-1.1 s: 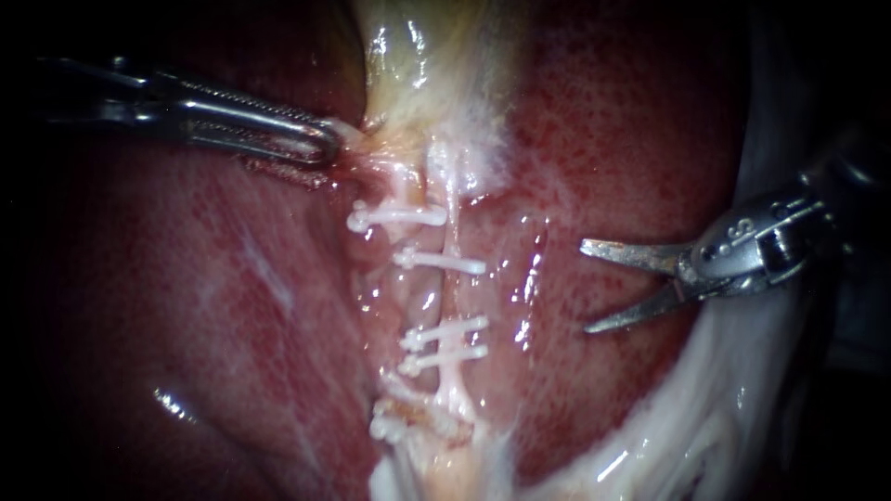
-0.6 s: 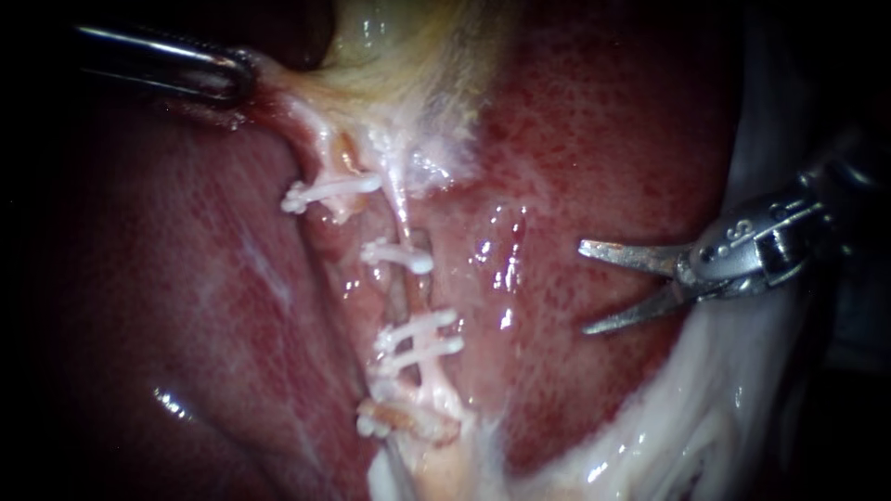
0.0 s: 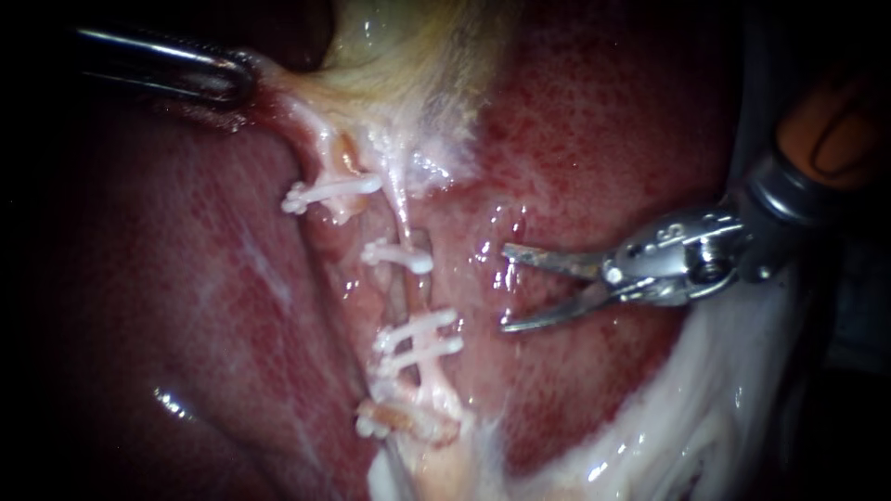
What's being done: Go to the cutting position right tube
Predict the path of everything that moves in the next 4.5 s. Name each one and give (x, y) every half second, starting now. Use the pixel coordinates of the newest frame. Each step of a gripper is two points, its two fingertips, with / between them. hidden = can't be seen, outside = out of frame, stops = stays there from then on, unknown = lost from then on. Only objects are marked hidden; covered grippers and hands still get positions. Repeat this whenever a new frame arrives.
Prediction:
thin tissue tube with white clips: (419, 284) (419, 284) (416, 284) (411, 284) (390, 284) (389, 286) (406, 287) (402, 287) (392, 294) (394, 301)
right gripper: (503, 250)/(501, 328) (433, 260)/(427, 326) (405, 276)/(397, 339) (373, 284)/(374, 348) (331, 286)/(349, 340) (320, 288)/(339, 343) (333, 301)/(356, 353) (328, 307)/(351, 358) (305, 312)/(328, 363) (301, 320)/(326, 374)

